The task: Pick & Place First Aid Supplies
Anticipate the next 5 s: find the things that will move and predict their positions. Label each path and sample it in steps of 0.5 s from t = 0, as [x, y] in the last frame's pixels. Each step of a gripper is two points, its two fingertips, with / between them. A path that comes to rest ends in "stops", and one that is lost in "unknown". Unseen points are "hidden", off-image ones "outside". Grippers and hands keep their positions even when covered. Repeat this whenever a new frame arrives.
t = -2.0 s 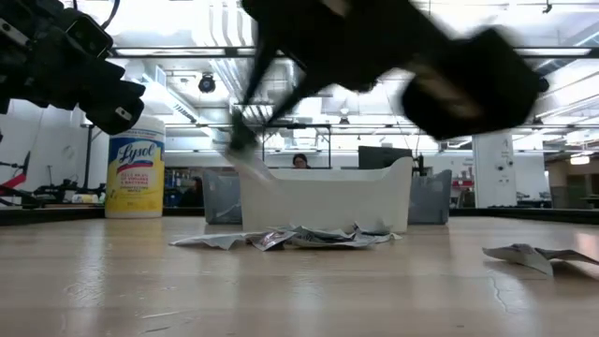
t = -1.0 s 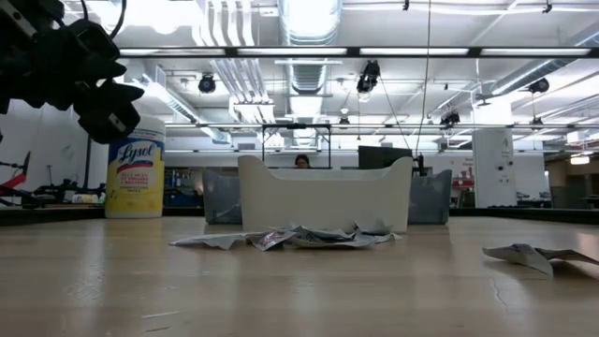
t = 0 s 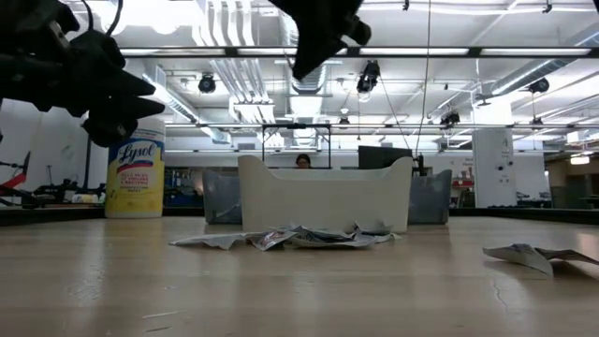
small gray sachet: [290, 67] [316, 94] [334, 113] [329, 153] hidden hidden hidden hidden hidden hidden hidden
robot's left gripper: [161, 100]/[155, 85] [164, 103]/[159, 88] [164, 103]/[159, 89] [163, 111]/[159, 98] [161, 119]/[157, 106] stops
robot's right gripper: [295, 77]/[295, 77] [325, 104]/[325, 104] [347, 122]/[347, 122] [338, 188]/[338, 188] [333, 214]/[333, 214] [334, 219]/[334, 218] [333, 205]/[333, 203] [330, 117]/[331, 118] [351, 33]/[352, 37] [482, 40]/[478, 45] outside/[595, 49]

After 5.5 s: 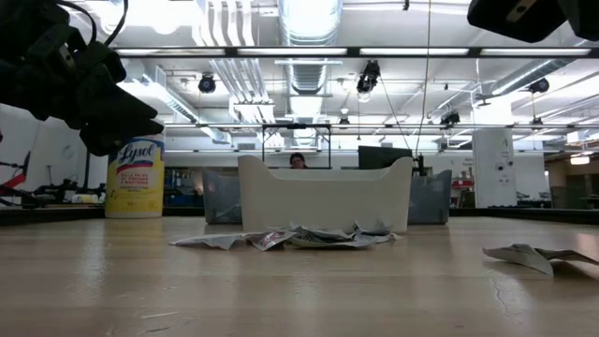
crumpled printed white packet: [540, 257] [540, 257] [540, 257] [540, 257] [540, 257] [541, 257] [541, 256] [511, 248] [480, 239] [276, 129] [124, 42]
robot's left gripper: [160, 120]/[156, 108] [160, 120]/[156, 108] [160, 121]/[156, 109] [160, 121]/[156, 108] [160, 121]/[156, 108] [160, 121]/[156, 108] [160, 121]/[156, 108] [160, 121]/[156, 108] [160, 120]/[156, 108] [160, 119]/[157, 106] [159, 109]/[154, 93]
robot's right gripper: outside outside outside outside/[565, 182] outside/[586, 221] outside/[597, 257] outside/[586, 287] [579, 281]/[579, 281] [514, 252]/[514, 252] [286, 123]/[286, 124] outside

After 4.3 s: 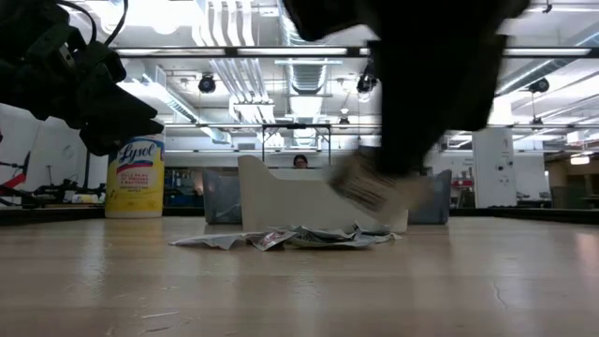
crumpled printed white packet: [378, 187] [124, 42] hidden hidden hidden hidden hidden hidden hidden hidden hidden
robot's left gripper: [160, 120]/[156, 108] [160, 118]/[157, 104] [133, 53]/[116, 30] outside outside outside outside outside outside outside outside
robot's right gripper: [398, 179]/[398, 179] [136, 18]/[136, 18] outside outside outside outside outside outside outside outside outside

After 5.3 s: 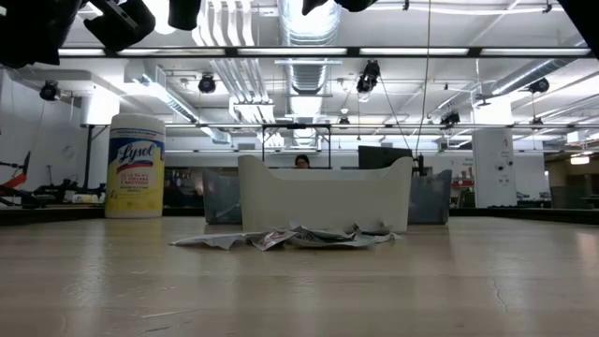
crumpled printed white packet: hidden hidden hidden hidden hidden [260, 80] [274, 137] [278, 171] hidden hidden hidden
robot's left gripper: outside outside outside outside [188, 14]/[188, 14] [270, 77]/[270, 77] [273, 132]/[273, 132] [267, 166]/[267, 166] [262, 180]/[262, 180] [261, 180]/[265, 179] [260, 155]/[271, 148]
robot's right gripper: outside outside outside [222, 84]/[222, 84] [511, 143]/[511, 143] outside outside outside outside stops

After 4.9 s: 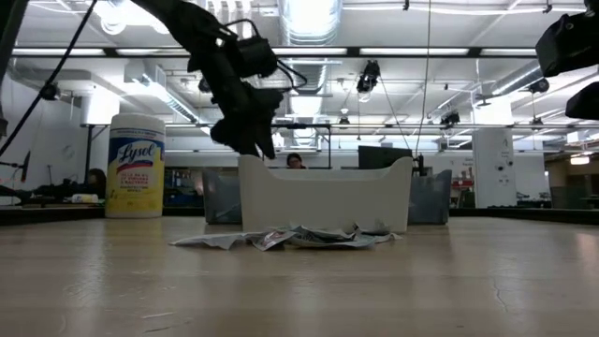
white packet with red stripes: [217, 241] [217, 241] [217, 241] [217, 241] [217, 241] [217, 241] [217, 241] [217, 241] [209, 242] [175, 237] [175, 237]
robot's left gripper: [260, 165]/[271, 159] [262, 110]/[271, 99] [266, 57]/[271, 36] [260, 38]/[266, 10] [221, 80]/[231, 46] [198, 131]/[212, 98] [210, 189]/[228, 162] [193, 230]/[212, 222] [174, 244]/[191, 249] [158, 211]/[172, 215] [196, 191]/[218, 186]
robot's right gripper: outside outside [500, 117]/[500, 117] [474, 60]/[474, 60] [495, 49]/[495, 49] stops

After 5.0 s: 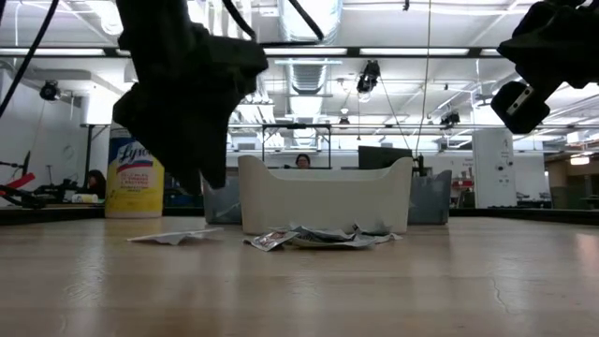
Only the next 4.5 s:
white packet with red stripes: [175, 237] [172, 238] [173, 239] [174, 236] [159, 201] [134, 145] hidden hidden hidden hidden
robot's left gripper: [196, 191]/[218, 186] [190, 224]/[215, 222] [174, 253]/[192, 257] [180, 254]/[180, 254] [176, 221]/[176, 221] [152, 138]/[152, 138] [170, 78]/[170, 78] outside outside outside

